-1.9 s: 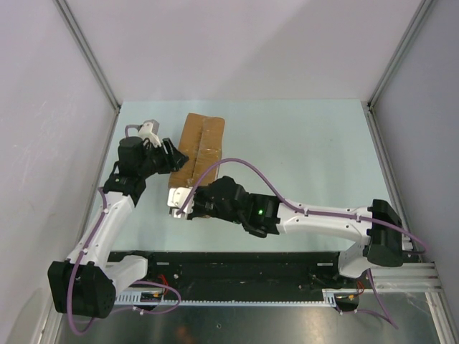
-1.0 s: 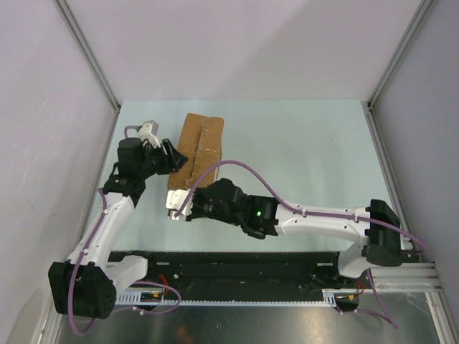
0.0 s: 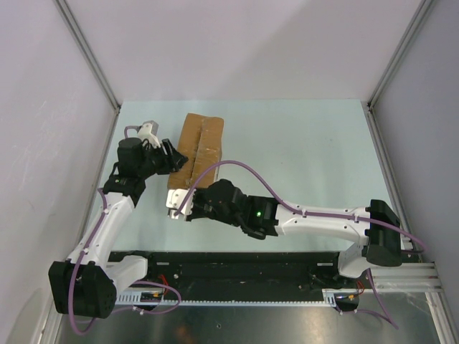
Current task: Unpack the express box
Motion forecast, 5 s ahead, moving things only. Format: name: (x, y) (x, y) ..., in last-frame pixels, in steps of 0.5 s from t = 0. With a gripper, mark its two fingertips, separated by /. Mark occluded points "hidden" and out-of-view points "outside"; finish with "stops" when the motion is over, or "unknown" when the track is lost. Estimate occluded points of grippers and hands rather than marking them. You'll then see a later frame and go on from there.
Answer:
robot's left gripper: (175, 160)/(187, 159) (176, 160)/(187, 159) (175, 160)/(187, 159) (175, 160)/(187, 159) (175, 160)/(187, 159) (176, 160)/(187, 159) (176, 160)/(187, 159) (176, 160)/(187, 159) (176, 160)/(187, 159) (176, 160)/(187, 159) (167, 164)/(186, 162)

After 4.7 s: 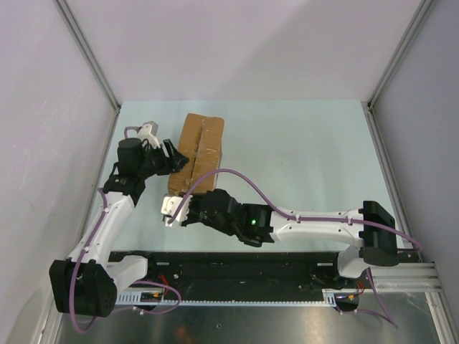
brown cardboard box: (196, 159) (196, 158) (196, 158) (198, 158) (199, 158) (200, 158) (199, 158) (198, 157) (190, 154) (181, 154) (180, 154)
yellow utility knife: (188, 199) (188, 196) (188, 196) (188, 197) (191, 198) (194, 198) (198, 197) (202, 196) (209, 189) (226, 175) (245, 164)
robot's left gripper: (174, 161)/(188, 159) (164, 173)/(181, 170) (170, 185)/(177, 182) (170, 184)/(178, 181) (172, 183)/(179, 180) (176, 183)/(182, 180) (177, 183)/(183, 180) (177, 181)/(183, 178) (179, 177)/(184, 175) (181, 176)/(184, 175) (178, 178)/(180, 177)
robot's right gripper: (179, 196)/(180, 194) (179, 195)/(179, 193) (180, 197)/(180, 194) (184, 198)/(184, 195) (188, 197)/(189, 195) (194, 197)/(195, 195) (197, 198)/(198, 196) (203, 195)/(203, 193) (209, 189)/(209, 187) (238, 167)/(238, 165) (244, 160)/(245, 158)

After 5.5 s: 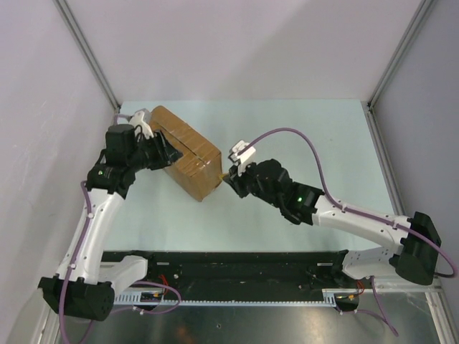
brown cardboard box: (183, 153) (175, 155) (177, 153) (187, 154) (191, 152) (192, 151) (193, 155) (191, 159) (183, 163) (181, 165) (181, 166)
yellow utility knife: (227, 178) (207, 201) hidden hidden (227, 156) (248, 141) (254, 142) (253, 144) (241, 144) (238, 145) (238, 141)
robot's left gripper: (172, 155)/(181, 153) (126, 126)/(140, 118) (125, 135)/(136, 127) (139, 153)/(147, 145) (115, 143)/(125, 133) (174, 83)/(188, 79) (222, 121)/(231, 120) (219, 140)/(227, 141) (213, 141)/(221, 141) (208, 142)/(216, 141) (207, 141)/(213, 141)
robot's right gripper: (225, 177)/(227, 175) (197, 208)/(198, 207) (193, 196)/(194, 194) (201, 182)/(202, 180) (216, 166)/(217, 165) (250, 138)/(252, 137) (264, 140)/(266, 140) (257, 143)/(258, 143) (243, 144)/(244, 145) (242, 143)/(243, 144) (245, 138)/(246, 139)

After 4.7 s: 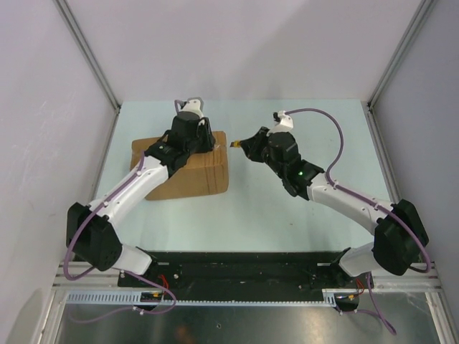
yellow utility knife: (239, 145) (238, 139) (235, 137) (235, 137) (234, 137) (234, 137) (234, 136) stops
robot's right gripper: (243, 142)/(245, 143) (243, 136)/(245, 137) (238, 138)/(239, 138) (238, 137)/(240, 138) (239, 136)/(241, 136) (238, 136)/(239, 137) (239, 134)/(241, 135) (238, 135)/(239, 135) (235, 136)/(237, 136) (233, 135)/(235, 135) (236, 133)/(238, 133)

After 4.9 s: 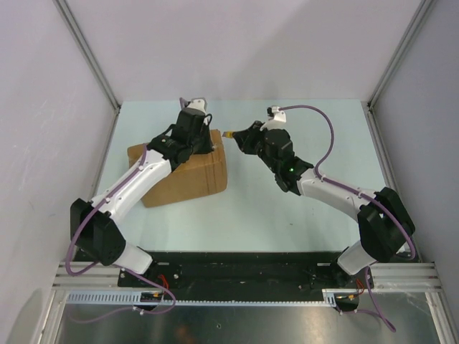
brown cardboard box: (179, 168) (179, 168) (179, 168) (178, 168) (177, 166) (177, 164) (183, 152) (198, 129) (203, 124) (199, 122) (196, 121)
yellow utility knife: (231, 135) (230, 134) (229, 134) (227, 134) (229, 136) (230, 138) (230, 140) (226, 150) (223, 164) (220, 153) (210, 143)
robot's left gripper: (210, 145)/(212, 145) (209, 144)/(211, 144) (209, 144)/(211, 144) (210, 140)/(214, 140) (209, 142)/(211, 141) (211, 145)/(212, 145) (211, 145)/(211, 145) (211, 140)/(211, 140) (205, 133)/(206, 133) (198, 130)/(204, 129) (193, 127)/(201, 126)
robot's right gripper: (236, 133)/(237, 133) (234, 133)/(235, 133) (233, 134)/(234, 134) (231, 134)/(232, 134) (230, 135)/(231, 135) (232, 139)/(233, 139) (233, 141)/(235, 141) (228, 145)/(230, 145) (226, 161)/(228, 160) (218, 148)/(219, 146) (209, 141)/(210, 139)

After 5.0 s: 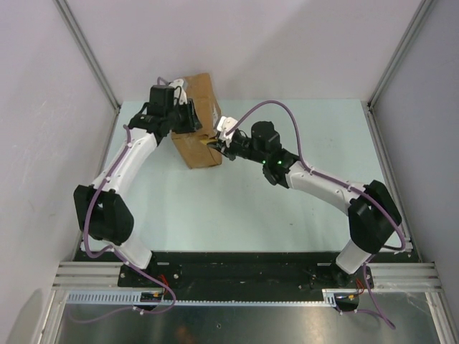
yellow utility knife: (209, 143) (212, 140) (210, 137) (203, 131) (209, 136) (207, 132) (207, 133) (207, 135) (210, 135) (212, 134) (215, 134)
robot's left gripper: (193, 126)/(201, 125) (183, 118)/(192, 117) (191, 123)/(197, 123) (196, 123)/(200, 123) (198, 123)/(201, 123) (198, 123)/(201, 123) (198, 123)/(201, 123) (198, 124)/(201, 124) (199, 127)/(200, 127) (201, 126)/(201, 127) (202, 125)/(202, 125)
robot's right gripper: (209, 142)/(210, 140) (213, 138)/(213, 136) (208, 138)/(209, 136) (202, 130)/(203, 128) (209, 138)/(209, 136) (207, 132)/(207, 130) (207, 134)/(207, 132) (207, 135)/(208, 133) (210, 136)/(210, 134) (213, 136)/(213, 134) (217, 134)/(217, 132)

